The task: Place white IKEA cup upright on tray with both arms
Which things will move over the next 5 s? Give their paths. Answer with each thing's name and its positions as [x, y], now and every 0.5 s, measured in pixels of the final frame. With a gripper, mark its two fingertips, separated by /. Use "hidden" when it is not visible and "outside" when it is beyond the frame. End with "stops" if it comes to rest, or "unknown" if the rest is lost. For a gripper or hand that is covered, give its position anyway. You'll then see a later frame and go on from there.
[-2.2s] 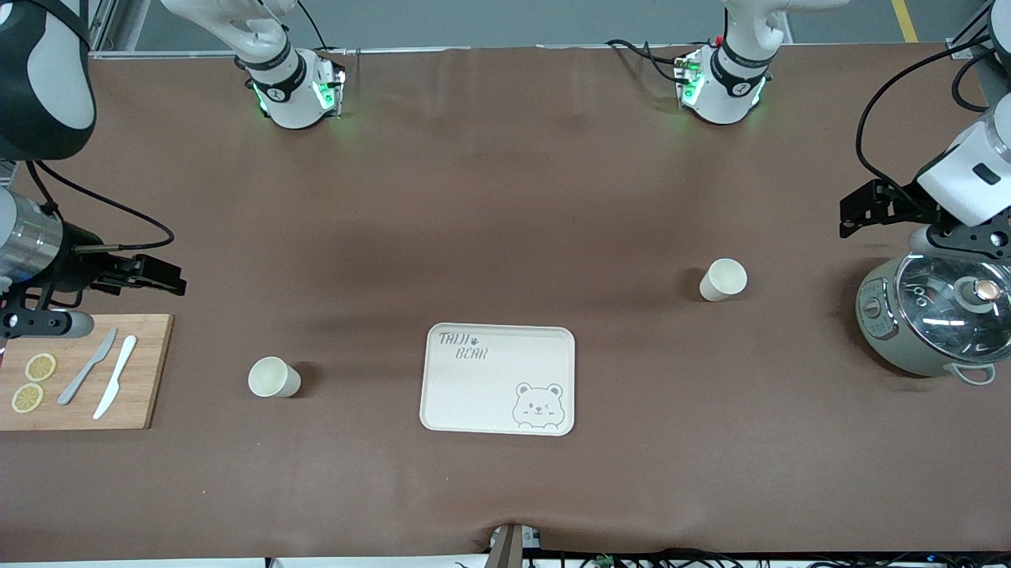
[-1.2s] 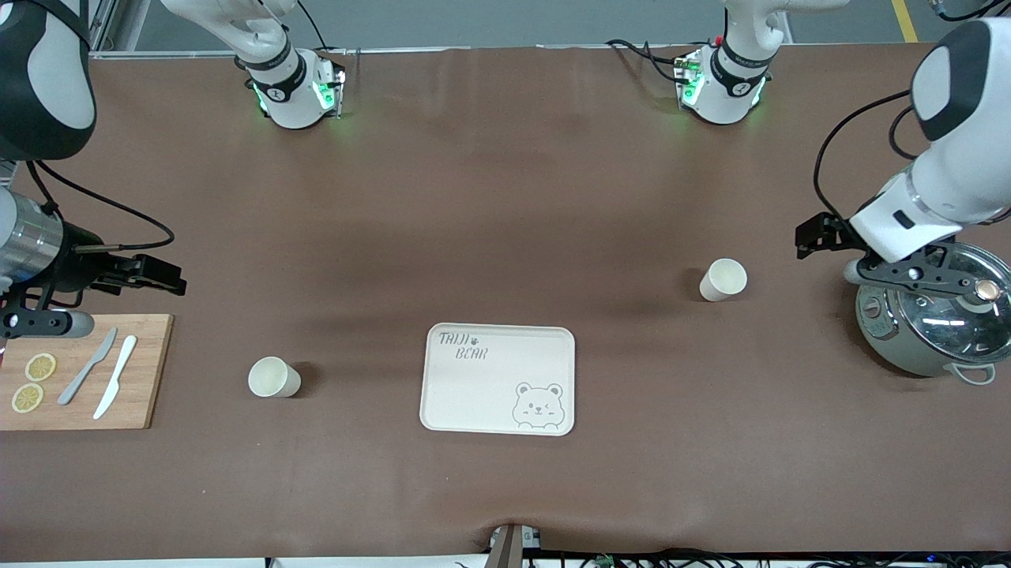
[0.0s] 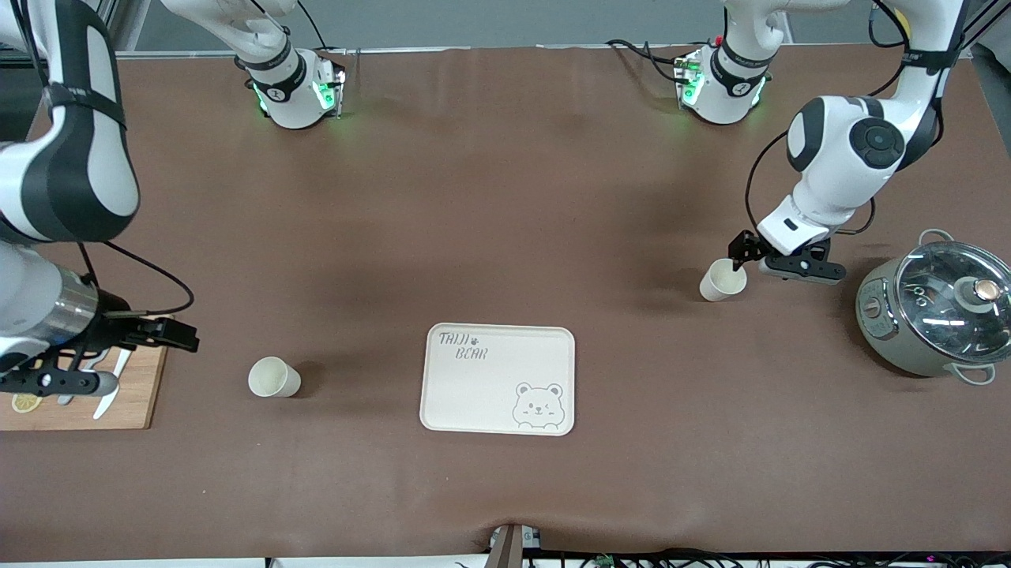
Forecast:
white cup: [722, 281] [722, 281] [722, 281] [722, 281] [722, 281] [722, 282] [695, 296] [642, 310] [591, 312] [555, 319] [546, 332]
robot's left gripper: [737, 268]/[782, 275] [725, 282]/[768, 290] [722, 284]/[765, 292] [722, 281]/[764, 289] [727, 281]/[756, 286] [740, 288]/[742, 288] [708, 300]/[710, 300] [656, 316]/[658, 317] [586, 316]/[588, 316] [568, 324]/[570, 324] [555, 336]/[557, 336]
robot's right gripper: [139, 343]/[195, 344] [177, 371]/[228, 369] [185, 378]/[234, 373] [199, 382]/[246, 377] [209, 392]/[255, 386] [217, 394]/[262, 388] [221, 391]/[265, 382] [224, 389]/[268, 380] [226, 390]/[270, 381] stops

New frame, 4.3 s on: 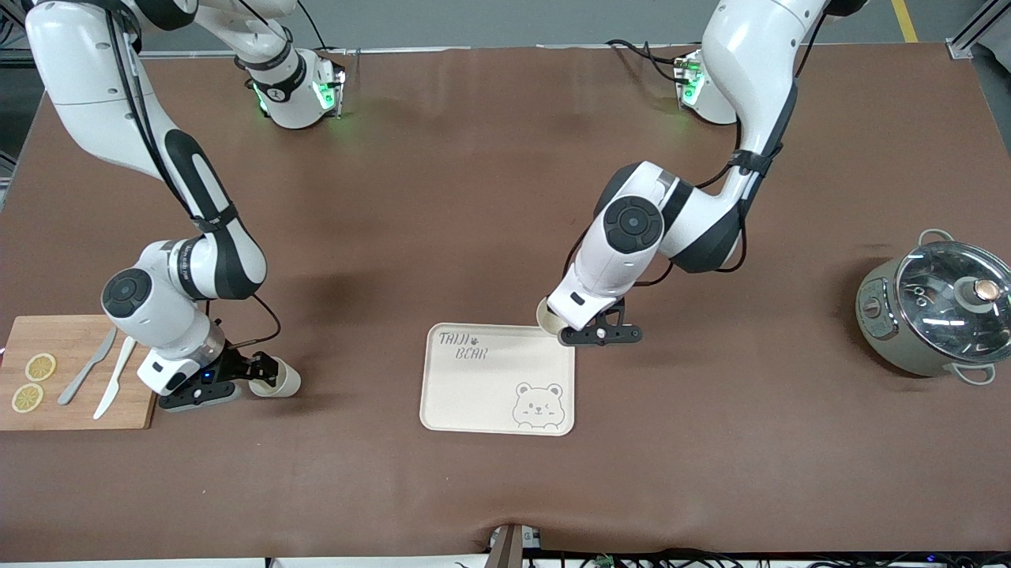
white cup: [558, 314] [549, 328] [540, 341] [546, 350] [543, 357] stops
white cup: [273, 377] [273, 377] [273, 377] [272, 380] [271, 380] [286, 379] [301, 377] [351, 371] [404, 368] [436, 368] [449, 369]
robot's left gripper: [572, 318]/[574, 318] [558, 331]/[560, 331] [551, 344]/[553, 344] [560, 354]/[562, 354] [557, 358]/[559, 358] [556, 360]/[558, 360] [542, 360]/[574, 360] [567, 322]/[617, 318] [674, 328]/[730, 331] [761, 338]/[819, 342] [794, 328]/[854, 331]
robot's right gripper: [228, 391]/[272, 382] [232, 390]/[275, 381] [238, 390]/[273, 382] [256, 388]/[261, 387] [257, 388]/[260, 388] [256, 386]/[259, 385] [279, 381]/[281, 381] [334, 371]/[337, 371] [389, 364]/[392, 364] [426, 366]/[428, 367] [445, 368]/[447, 369]

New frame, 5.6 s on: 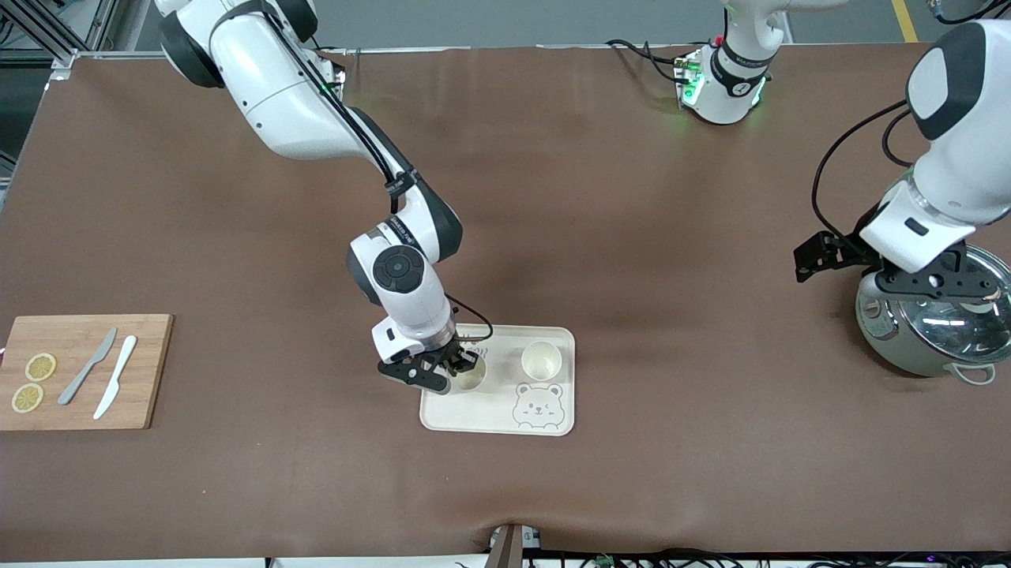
robot's left gripper: [801, 276]/[861, 279] [816, 240]/[877, 242] [828, 221]/[892, 222] [858, 206]/[927, 206] [881, 193]/[954, 193] [886, 204]/[959, 205] [886, 208]/[958, 210] [885, 208]/[958, 210] [863, 202]/[934, 212] stops
robot's right gripper: [452, 369]/[454, 370] [455, 370]/[457, 371] [455, 371]/[457, 371] [450, 371]/[464, 375] [435, 369]/[471, 378] [426, 365]/[468, 376] [403, 341]/[450, 353] [314, 325]/[367, 333] [223, 304]/[280, 307] [136, 301]/[194, 300] [111, 301]/[170, 301]

